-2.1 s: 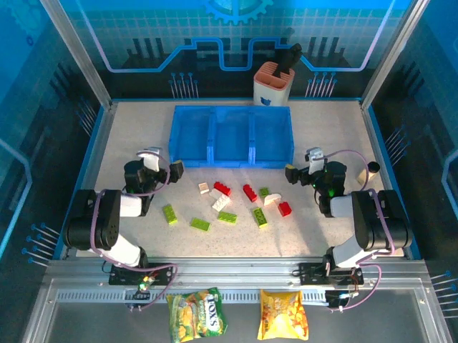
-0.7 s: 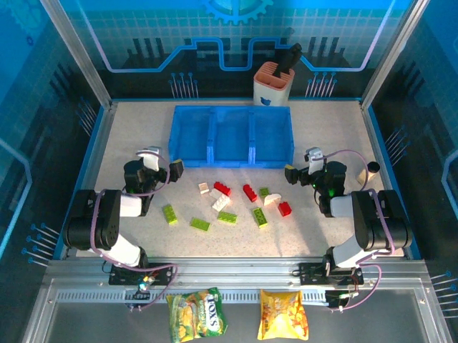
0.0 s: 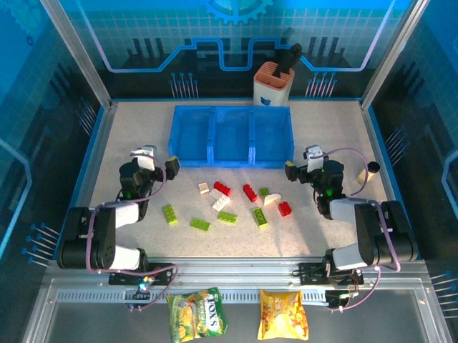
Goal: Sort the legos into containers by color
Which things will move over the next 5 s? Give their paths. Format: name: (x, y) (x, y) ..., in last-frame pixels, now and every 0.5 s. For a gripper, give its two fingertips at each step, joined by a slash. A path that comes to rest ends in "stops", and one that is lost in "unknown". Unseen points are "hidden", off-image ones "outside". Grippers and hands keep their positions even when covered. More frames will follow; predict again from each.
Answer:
short red lego brick: (285, 209) (285, 209) (285, 209) (285, 209) (285, 209) (285, 209) (285, 209) (285, 207) (284, 196) (280, 168) (273, 150)
robot's left gripper: (152, 154)/(175, 157) (144, 153)/(168, 151) (141, 154)/(165, 150) (149, 160)/(172, 157) (150, 163)/(173, 162) stops
robot's right gripper: (289, 162)/(312, 155) (284, 158)/(308, 150) (271, 169)/(293, 160) (265, 187)/(287, 178) (265, 199)/(286, 192) (277, 206)/(293, 202) (282, 210)/(293, 207) (283, 211)/(291, 209) (281, 201)/(288, 199) (276, 168)/(283, 167) (269, 150)/(276, 150)

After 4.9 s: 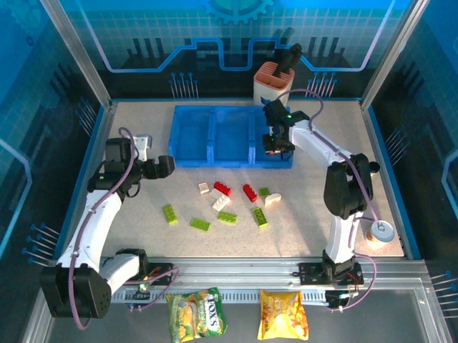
long red lego brick: (250, 193) (250, 193) (250, 193) (250, 193) (250, 193) (250, 193) (250, 193) (247, 194) (247, 194) (250, 189) (255, 183)
robot's right gripper: (270, 151)/(277, 151) (271, 153)/(277, 153) (269, 154)/(277, 154) (270, 149)/(279, 149) (267, 146)/(277, 145) (256, 165)/(265, 162) (249, 189)/(257, 185) (247, 196)/(255, 192) (245, 199)/(252, 196) (246, 198)/(251, 196) (247, 191)/(253, 188)

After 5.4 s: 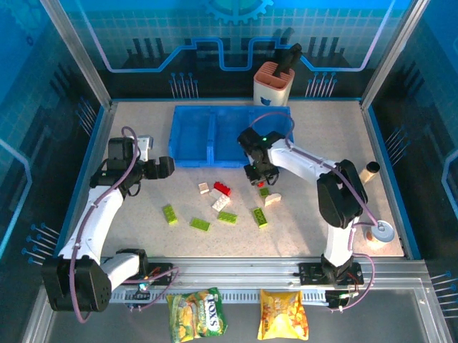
long red lego brick: (258, 179) (264, 160) (265, 150) (264, 151) stops
robot's left gripper: (148, 164)/(171, 163) (148, 164)/(171, 163) (148, 164)/(171, 164) (148, 164)/(171, 164) (148, 164)/(171, 164) (148, 170)/(170, 168) (161, 173)/(183, 170) (178, 180)/(196, 177) (190, 181)/(205, 178) (195, 186)/(208, 183) (197, 189)/(208, 187)
robot's right gripper: (256, 182)/(262, 180) (267, 160)/(273, 159) (263, 151)/(269, 151) (260, 154)/(267, 154) (260, 154)/(268, 154) (263, 157)/(271, 156) (268, 169)/(276, 168) (269, 172)/(277, 171) (272, 175)/(279, 174) stops

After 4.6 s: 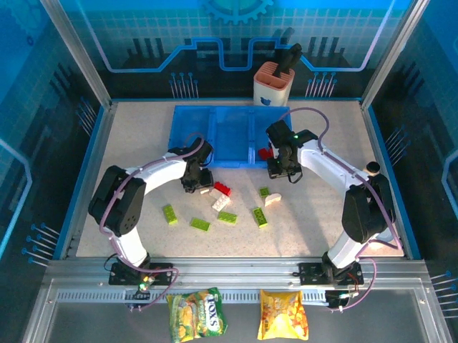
small square white lego brick: (204, 188) (203, 188) (198, 185) (184, 173) (182, 158) (185, 141) (189, 137) (193, 139) (197, 141) stops
robot's left gripper: (196, 188)/(208, 185) (198, 189)/(208, 187) (197, 188)/(206, 186) (181, 173)/(190, 171) (173, 153)/(181, 151) (181, 141)/(188, 139) (189, 137)/(196, 136) (189, 140)/(198, 139) (187, 139)/(197, 138) (180, 141)/(191, 140) (169, 170)/(181, 170)
robot's right gripper: (274, 175)/(281, 174) (274, 176)/(282, 175) (275, 174)/(282, 173) (274, 178)/(282, 176) (272, 184)/(280, 182) (274, 188)/(282, 186) (275, 188)/(283, 186) (276, 188)/(284, 186) (276, 186)/(284, 185) (277, 188)/(284, 186) (274, 190)/(281, 188)

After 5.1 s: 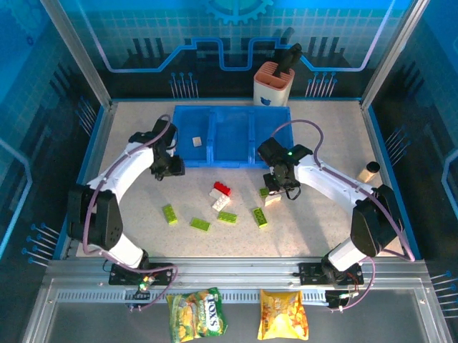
long green lego brick: (170, 214) (170, 214) (169, 214) (172, 209) (184, 193) (211, 166) (227, 146) (228, 145) (230, 145) stops
robot's left gripper: (168, 175)/(180, 174) (161, 210)/(174, 206) (165, 216)/(175, 212) (166, 215)/(174, 213) (180, 195)/(189, 193) (209, 165)/(217, 164) (224, 144)/(232, 144) (223, 142)/(230, 142) (225, 139)/(233, 139) (225, 139)/(234, 139) (221, 137)/(231, 137)
robot's right gripper: (274, 190)/(281, 188) (271, 193)/(278, 191) (270, 194)/(277, 192) (270, 195)/(277, 192) (272, 195)/(279, 193) (282, 202)/(289, 200) (291, 207)/(299, 206) (295, 210)/(304, 209) (296, 211)/(305, 210) (297, 210)/(305, 209) (292, 209)/(301, 208)

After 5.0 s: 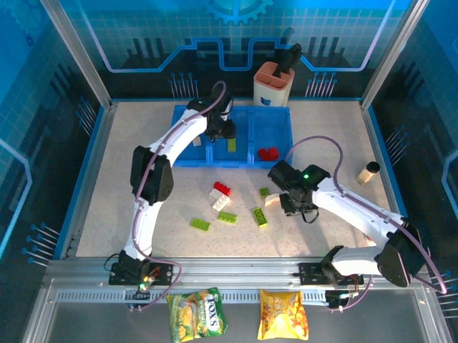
long red lego brick: (222, 189) (222, 189) (222, 189) (222, 189) (222, 189) (223, 189) (222, 190) (223, 190) (225, 189) (249, 178) (271, 162)
robot's left gripper: (221, 136)/(231, 136) (195, 142)/(205, 140) (164, 161)/(174, 158) (155, 166)/(165, 163) stops
robot's right gripper: (292, 209)/(300, 208) (274, 202)/(282, 200) (252, 199)/(259, 196) (236, 194)/(243, 191) (225, 193)/(233, 188) (219, 192)/(227, 186) (220, 193)/(226, 188) (221, 191)/(225, 188) (226, 190)/(230, 187) (251, 181)/(256, 179) (271, 162)/(277, 160)

